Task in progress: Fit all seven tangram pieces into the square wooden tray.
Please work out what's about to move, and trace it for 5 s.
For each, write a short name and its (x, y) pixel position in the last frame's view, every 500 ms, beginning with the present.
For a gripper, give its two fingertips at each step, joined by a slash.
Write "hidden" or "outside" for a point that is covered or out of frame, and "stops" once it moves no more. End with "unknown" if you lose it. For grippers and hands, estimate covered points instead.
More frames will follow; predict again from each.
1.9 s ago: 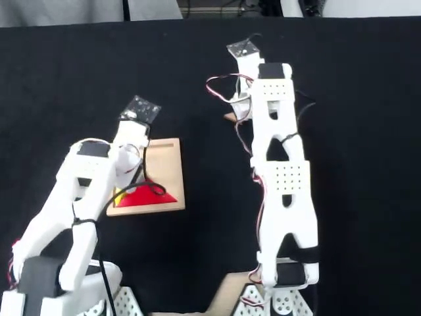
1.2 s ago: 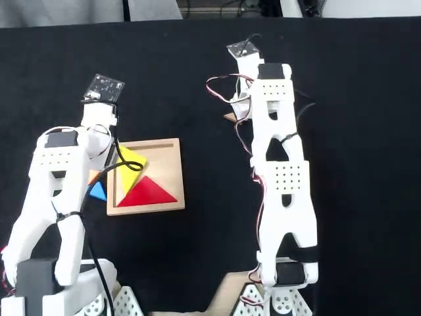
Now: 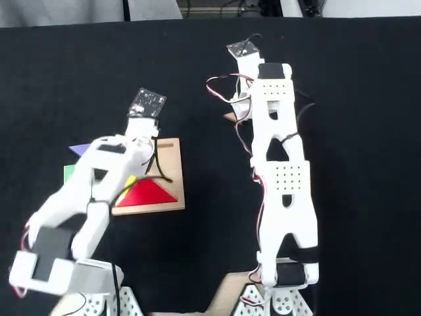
square wooden tray: (145, 176) (145, 176) (145, 176) (145, 176) (145, 176) (145, 176) (148, 176) (151, 175) (160, 172) (176, 166) (186, 163)
large yellow triangle: (128, 170) (124, 176) (124, 176) (124, 176) (124, 176) (124, 176) (127, 176) (130, 176) (139, 173) (156, 165) (166, 161)
large red triangle: (146, 194) (146, 194) (146, 194) (146, 194) (146, 194) (146, 194) (149, 193) (152, 192) (161, 189) (176, 183) (185, 179)
left gripper: (128, 171)/(144, 174) (130, 171)/(145, 175) (107, 167)/(122, 170) (74, 206)/(89, 207) (67, 220)/(82, 220) (67, 221)/(82, 221) (67, 221)/(82, 221) (67, 221)/(82, 221) (67, 221)/(82, 221) (67, 221)/(82, 221) (71, 210)/(89, 208)
right gripper: (241, 121)/(251, 119) (241, 121)/(251, 119) (241, 121)/(251, 119) (244, 116)/(255, 115) (245, 124)/(256, 121) (208, 158)/(220, 153) (192, 165)/(203, 160) (183, 163)/(193, 158) (185, 161)/(195, 157) (202, 158)/(212, 156) (217, 154)/(228, 152)

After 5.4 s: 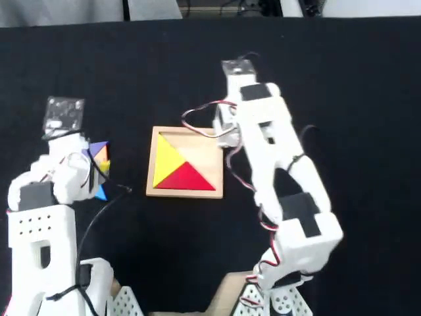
orange parallelogram: (97, 165) hidden (97, 166) (99, 167) (100, 168) (100, 169) (100, 168) (104, 168) (109, 169) (113, 168) (118, 160)
left gripper: (80, 188)/(104, 180) (95, 174)/(121, 178) (89, 168)/(112, 180) (88, 167)/(106, 184) (90, 166)/(105, 185) (93, 164)/(105, 185) (93, 162)/(102, 175) (98, 163)/(106, 177) (102, 164)/(111, 178) (106, 163)/(115, 177) (109, 154)/(119, 166)
right gripper: (226, 147)/(237, 145) (241, 146)/(252, 146) (240, 146)/(251, 146) (240, 146)/(251, 146) (240, 148)/(251, 148) (239, 148)/(251, 148) (239, 148)/(251, 148) (239, 148)/(251, 148) (239, 148)/(251, 148) (242, 148)/(253, 148) (252, 146)/(263, 147)

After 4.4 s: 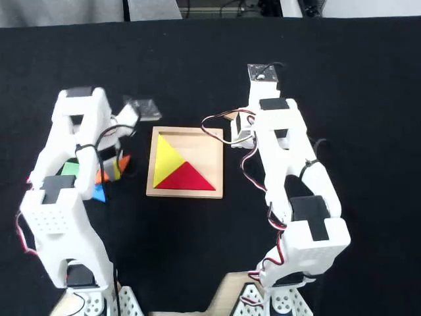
orange parallelogram: (112, 169) (117, 161) (122, 153) (127, 145) (127, 145) (127, 145) (131, 153) (134, 158) stops
left gripper: (106, 165)/(114, 180) (109, 155)/(118, 168) (112, 146)/(122, 157) (114, 137)/(126, 145) (117, 136)/(128, 150) (114, 133)/(126, 142) (107, 141)/(120, 150) (108, 150)/(123, 162) (115, 152)/(132, 165) (122, 154)/(142, 169) (124, 155)/(143, 168)
right gripper: (239, 148)/(251, 148) (250, 146)/(261, 147) (261, 145)/(272, 146) (271, 143)/(282, 145) stops

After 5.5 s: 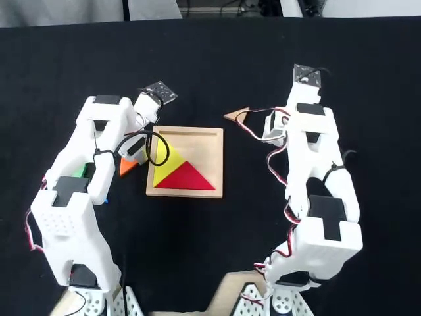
orange parallelogram: (132, 159) (130, 165) (128, 171) (127, 175) (127, 175) (127, 175) (127, 175) (127, 175) (124, 174) (116, 174) (117, 174)
left gripper: (126, 154)/(141, 164) (114, 150)/(133, 160) (103, 146)/(125, 155) (96, 146)/(122, 156) (104, 164)/(134, 175) (112, 173)/(144, 185) (113, 174)/(148, 184) (110, 173)/(145, 182) (105, 174)/(135, 181) (98, 169)/(127, 176) (102, 174)/(131, 179)

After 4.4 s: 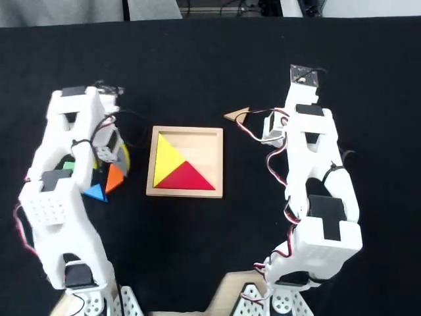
left gripper: (97, 169)/(126, 176) (101, 173)/(130, 178) (105, 178)/(135, 180) (107, 179)/(137, 179) (105, 174)/(135, 171) (108, 174)/(133, 171) (110, 173)/(132, 173) (115, 173)/(140, 175) (114, 174)/(139, 177) (107, 176)/(130, 178) (105, 174)/(128, 178)

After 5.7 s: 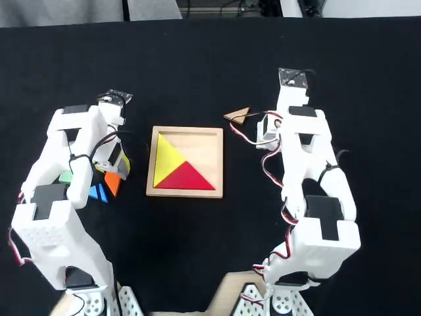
orange parallelogram: (113, 176) (108, 178) (105, 181) (105, 183) (105, 184) (105, 184) (105, 184) (105, 184) (104, 184) stops
small blue triangle: (98, 193) (96, 194) (93, 196) (86, 200) stops
left gripper: (103, 171)/(125, 179) (98, 172)/(120, 179) (94, 177)/(116, 183) (91, 187)/(114, 192) (89, 190)/(114, 192) (89, 189)/(115, 188) (89, 188)/(116, 184) (86, 185)/(114, 181) (82, 182)/(109, 177) (88, 182)/(114, 178) (85, 181)/(110, 177)

